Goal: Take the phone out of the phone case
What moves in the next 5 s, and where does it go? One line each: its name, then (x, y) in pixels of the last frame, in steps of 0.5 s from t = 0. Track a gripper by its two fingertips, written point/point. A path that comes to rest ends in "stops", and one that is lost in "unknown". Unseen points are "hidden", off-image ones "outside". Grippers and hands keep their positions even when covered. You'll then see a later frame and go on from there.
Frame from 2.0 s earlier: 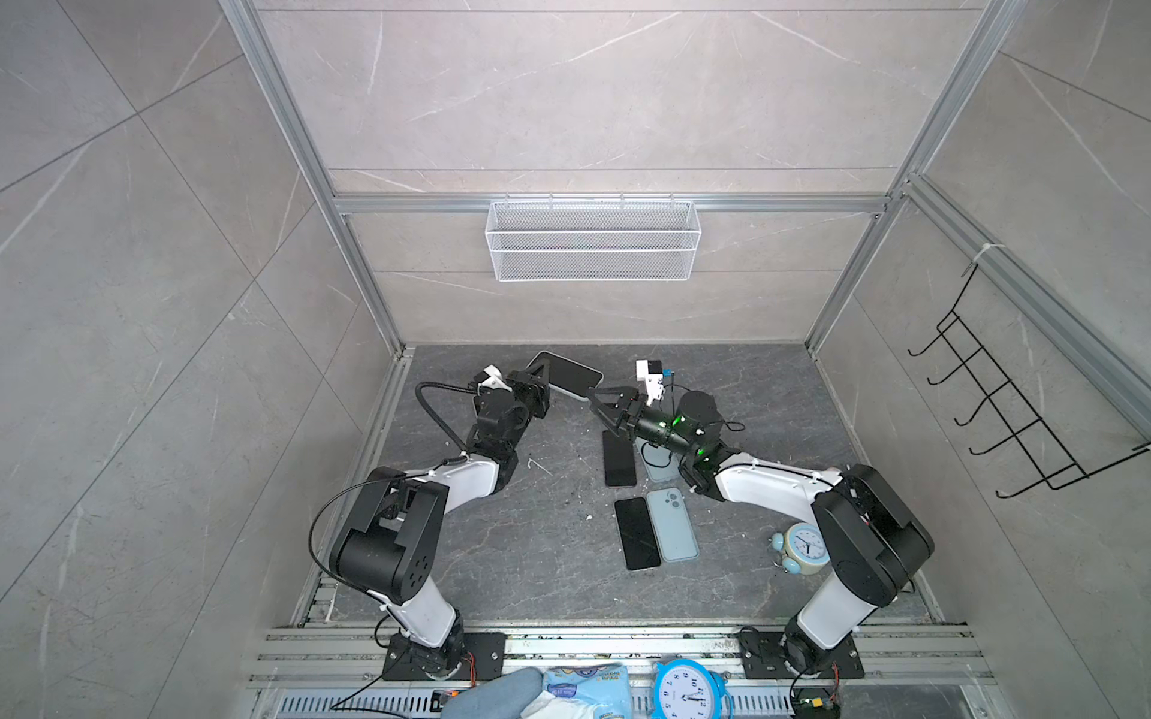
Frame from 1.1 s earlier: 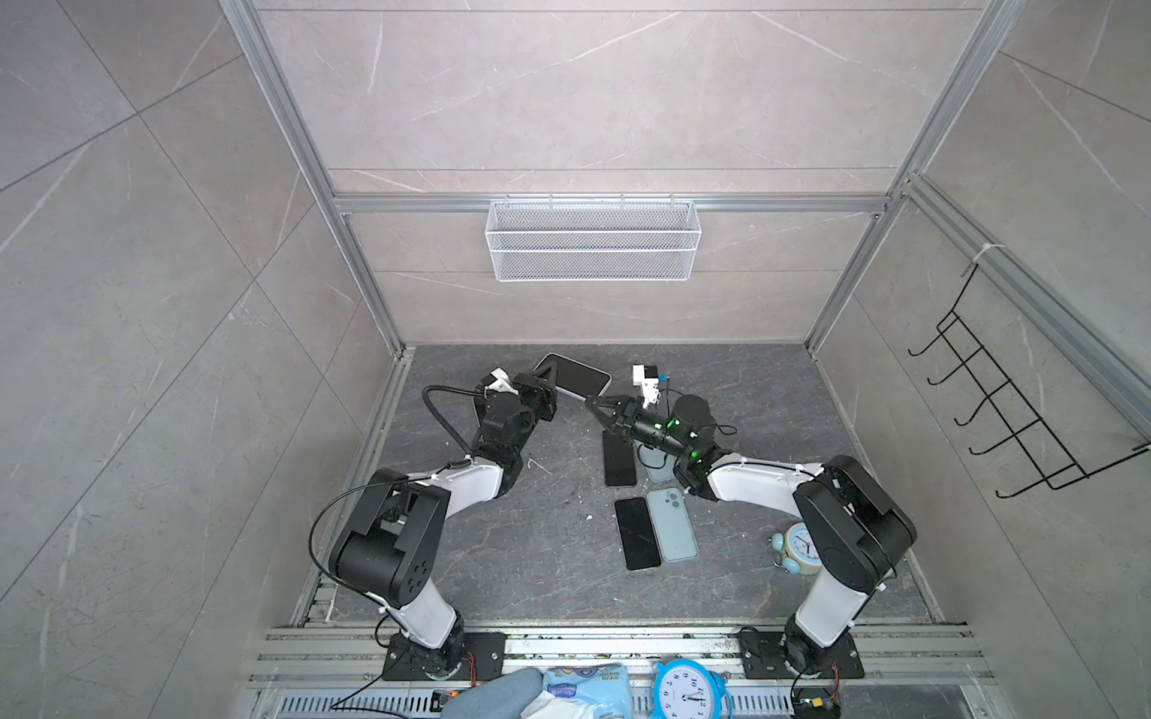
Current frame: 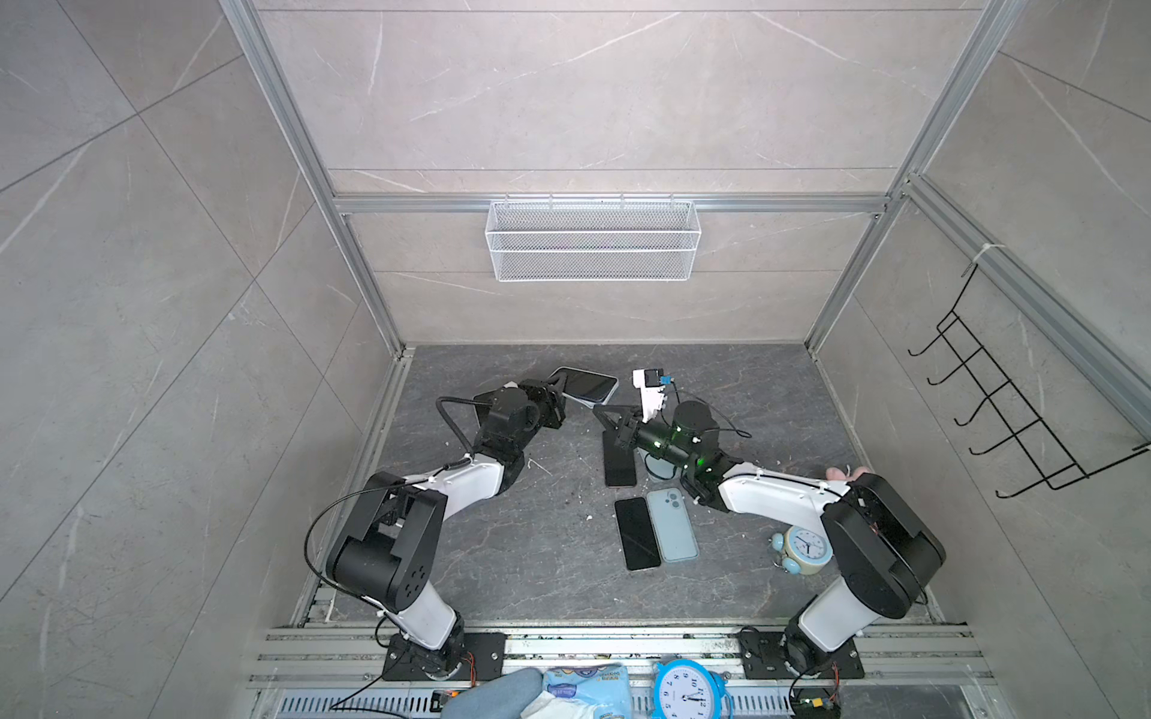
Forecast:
black phone: (584, 385) (590, 376) (593, 365) (598, 366) (602, 367) (602, 353) (609, 321) (616, 321) (623, 326) (630, 332) (639, 348)
light blue phone case: (584, 386) (590, 377) (593, 367) (598, 368) (602, 368) (602, 355) (609, 322) (616, 323) (623, 328) (630, 334) (639, 350)
robot's left gripper: (567, 378)/(567, 375) (569, 369)/(568, 366) (576, 351)/(574, 348) (583, 349)/(582, 347) (589, 351)/(588, 349) (587, 341)/(586, 339) (591, 304)/(590, 301) (599, 275)/(597, 273) (606, 287)/(605, 285) (613, 312)/(613, 310) (623, 329)/(623, 326)
robot's right gripper: (595, 409)/(598, 408) (625, 404)/(634, 404) (657, 388)/(662, 396) (640, 376)/(638, 386) (636, 370)/(634, 375) (639, 359)/(637, 362) (650, 319)/(646, 321) (659, 298)/(656, 300) (664, 311)/(662, 313) (657, 345)/(655, 348) (658, 370)/(653, 387)

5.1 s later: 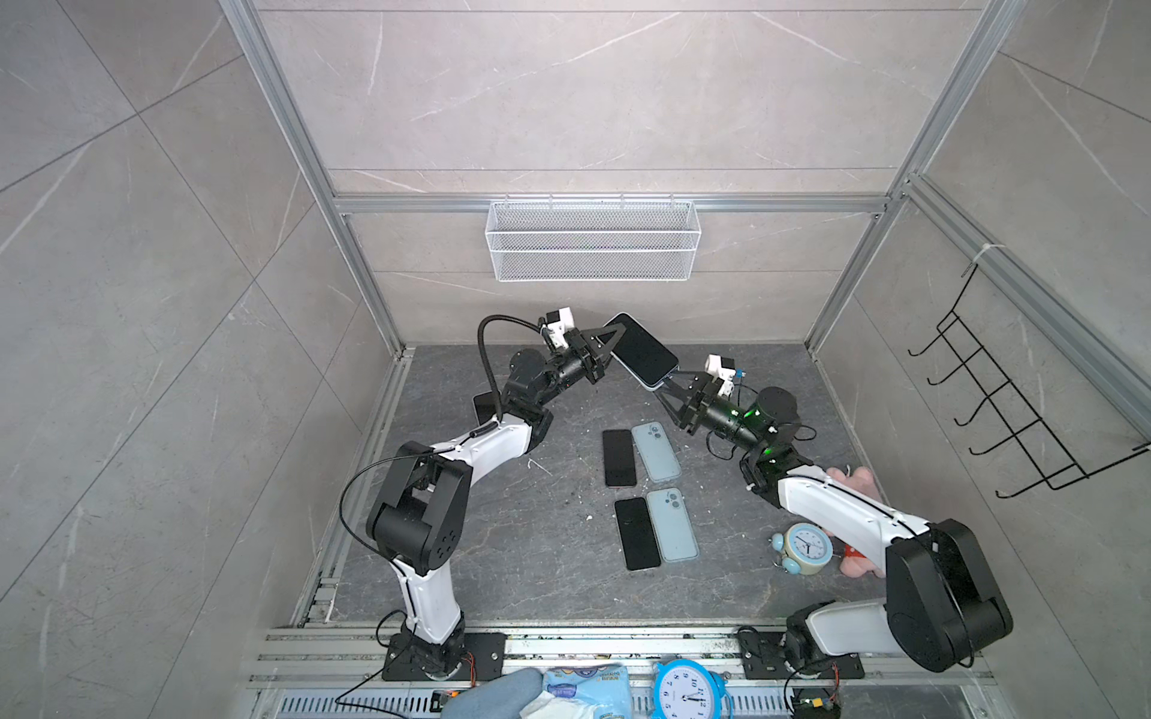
black phone: (640, 351) (641, 362) (646, 393) (651, 412) (653, 428) (648, 445) (645, 450) (647, 456) (649, 461) (645, 466) hidden
light blue phone case: (640, 352) (641, 364) (646, 395) (651, 413) (655, 430) (652, 447) (648, 451) (650, 456) (652, 461) (650, 465) (634, 454)
robot's left gripper: (623, 329)/(623, 326) (627, 344)/(627, 342) (630, 394)/(631, 377) (582, 395)/(597, 380) (647, 407)/(674, 427) (636, 425)/(661, 448) (636, 425)/(658, 447) (638, 427)/(658, 448) (645, 436)/(655, 450) (640, 444)/(643, 448) (608, 445)/(609, 447)
robot's right gripper: (659, 372)/(654, 387) (659, 389)/(659, 392) (666, 411)/(666, 413) (671, 430)/(672, 431) (669, 436)/(669, 437) (660, 443)/(660, 444) (654, 448)/(655, 449) (654, 450)/(655, 452) (654, 455)/(654, 456) (651, 454)/(651, 456) (632, 466)/(633, 467)

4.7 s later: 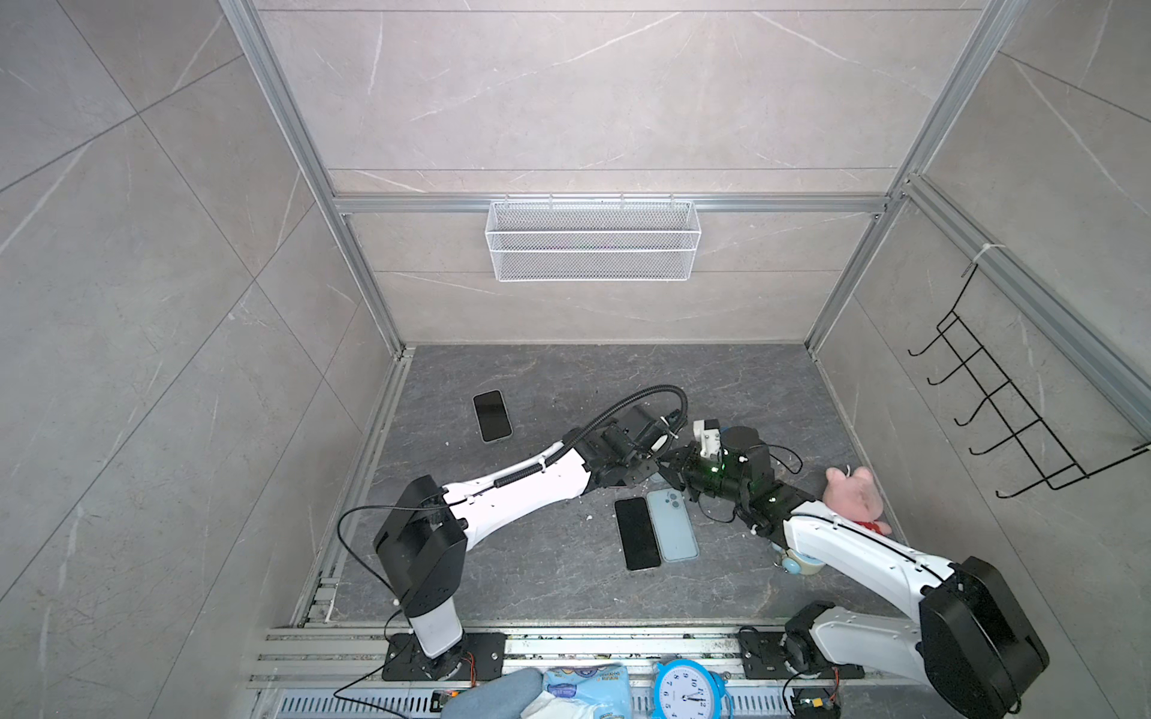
black phone: (642, 469) hidden (540, 505) (549, 496) (546, 488) stops
light blue phone case: (647, 467) (624, 446) (596, 446) (580, 458) stops
robot's left gripper: (638, 448)/(639, 450) (586, 431)/(588, 433) (541, 479)/(542, 482) (551, 497)/(551, 499) (543, 496)/(541, 520) (529, 467)/(541, 504) (462, 409)/(508, 413) (473, 424)/(513, 416) (473, 429)/(511, 419) stops
robot's right gripper: (648, 457)/(649, 458) (632, 461)/(632, 462) (613, 466)/(613, 467) (589, 481)/(589, 483) (588, 479)/(591, 489) (574, 475)/(582, 501) (579, 457)/(611, 475) (547, 475)/(584, 470) (571, 466)/(608, 463) (576, 475)/(609, 473) (568, 475)/(599, 474)

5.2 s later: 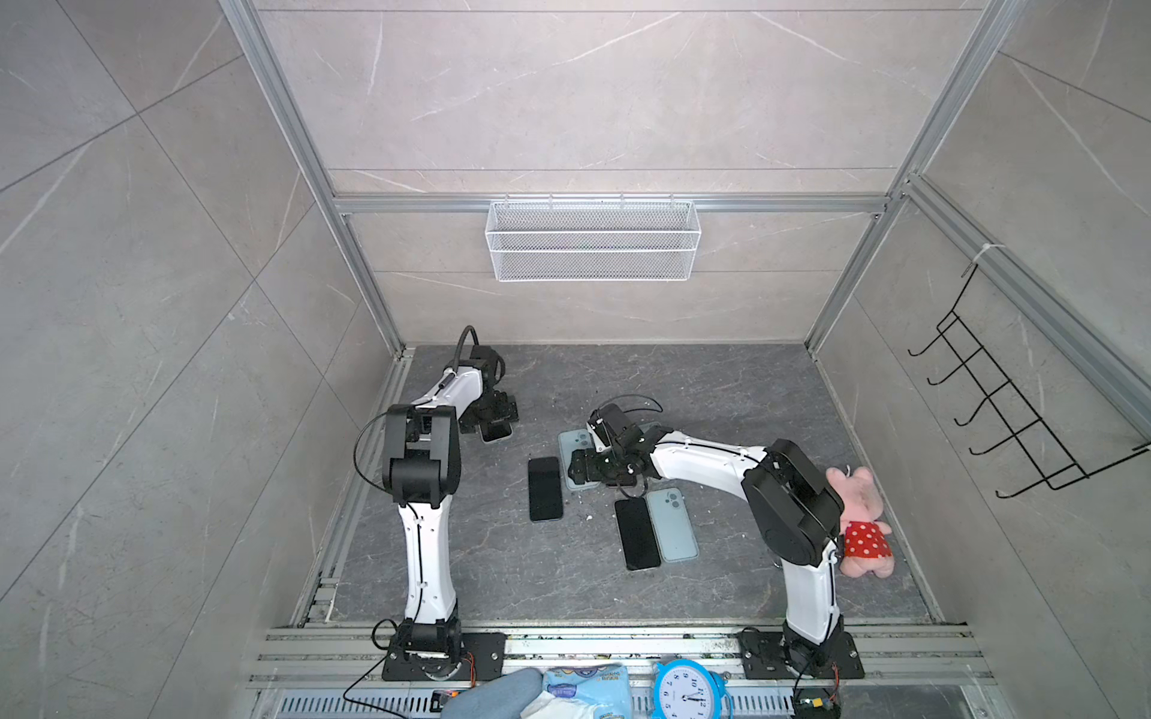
black phone in pale case: (493, 417) (498, 426) (505, 434) (513, 441) (531, 434) (568, 400) (581, 396) (584, 397) (600, 369) (611, 358) (610, 361)
robot's left gripper: (476, 431)/(510, 423) (483, 431)/(510, 423) (500, 450)/(525, 438) (501, 449)/(524, 436) (507, 426)/(532, 410) (529, 410)/(548, 394) (567, 387)/(573, 375) (577, 379)/(578, 377) (594, 343)/(595, 342) stops
robot's right gripper: (569, 473)/(602, 472) (554, 464)/(584, 464) (510, 451)/(529, 453) (510, 450)/(521, 452) (535, 454)/(539, 455) (596, 419)/(599, 420) (595, 421)/(597, 423) (601, 421)/(602, 423) (632, 418)/(637, 427) (645, 404)/(645, 411) (634, 404)/(632, 411)

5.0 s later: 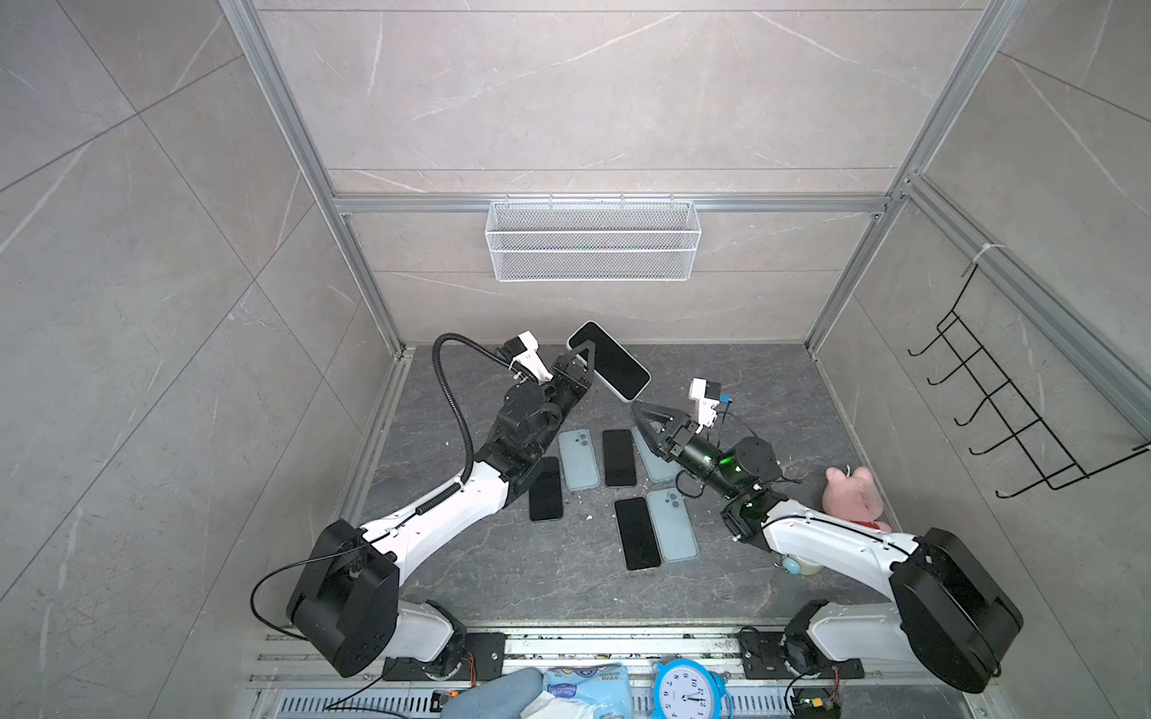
black phone in pale case: (610, 361) (611, 364) (611, 368) (610, 370) (623, 370) (618, 370) (618, 369) (619, 367) (622, 353) (625, 330) (626, 322)
robot's left gripper: (591, 345)/(592, 344) (593, 353)/(594, 351) (593, 352)/(594, 350) (595, 359)/(594, 356) (601, 355)/(601, 352) (598, 348)/(598, 345) (604, 349)/(604, 347) (605, 349)/(605, 347) (608, 338)/(608, 336) (613, 309)/(612, 308) (611, 302)/(611, 300)
robot's right gripper: (634, 404)/(632, 411) (626, 403)/(624, 405) (626, 401)/(625, 403) (627, 397)/(630, 396) (654, 434)/(664, 432) (670, 382)/(677, 387) (664, 373)/(662, 378) (654, 384)/(653, 387) (657, 374)/(655, 376) (665, 349)/(662, 350) (664, 339)/(661, 341)

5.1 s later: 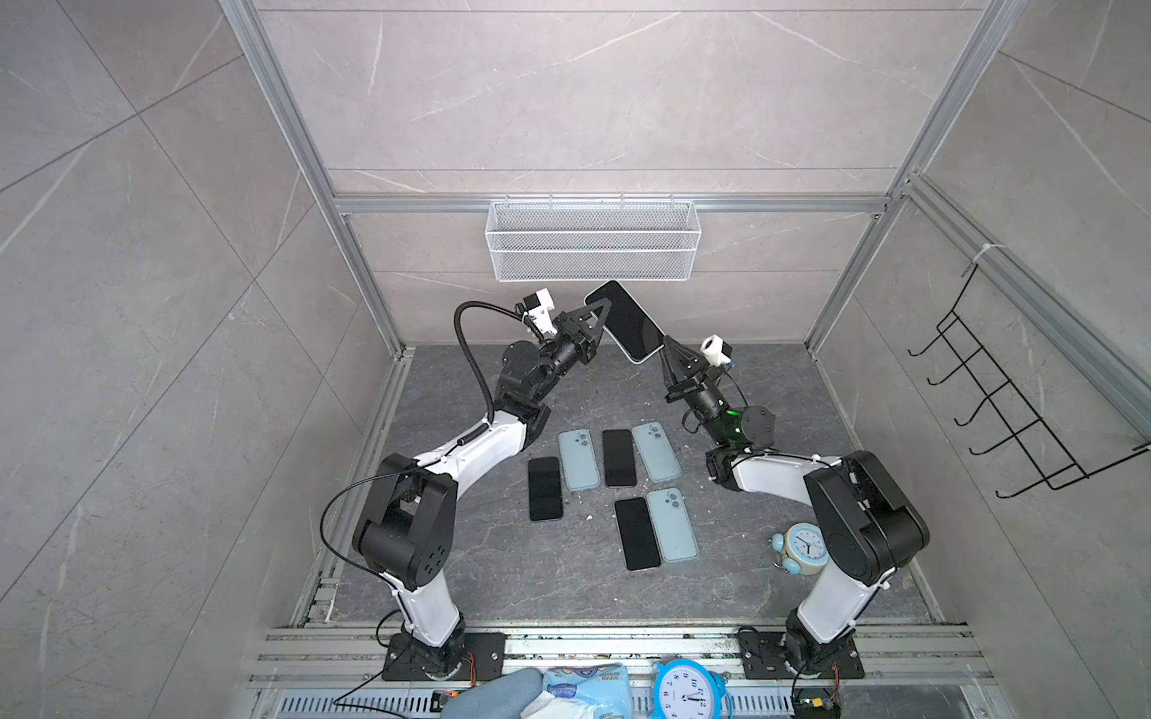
robot's left gripper: (611, 302)/(611, 300) (609, 304)/(609, 302) (607, 276)/(607, 275) (585, 257)/(583, 257) (602, 289)/(601, 287) (607, 294)/(606, 292) (607, 295)/(606, 293) (605, 298)/(604, 297) (603, 301)/(603, 299) (601, 301)/(601, 300) (605, 317)/(605, 315)
robot's right gripper: (664, 339)/(660, 342) (662, 340)/(658, 342) (661, 352)/(655, 358) (679, 342)/(663, 356) (669, 346)/(655, 352) (657, 354)/(647, 359) (657, 354)/(647, 359) (654, 354)/(645, 359) (649, 354)/(645, 359) (644, 354)/(642, 358) (635, 355)/(634, 361)

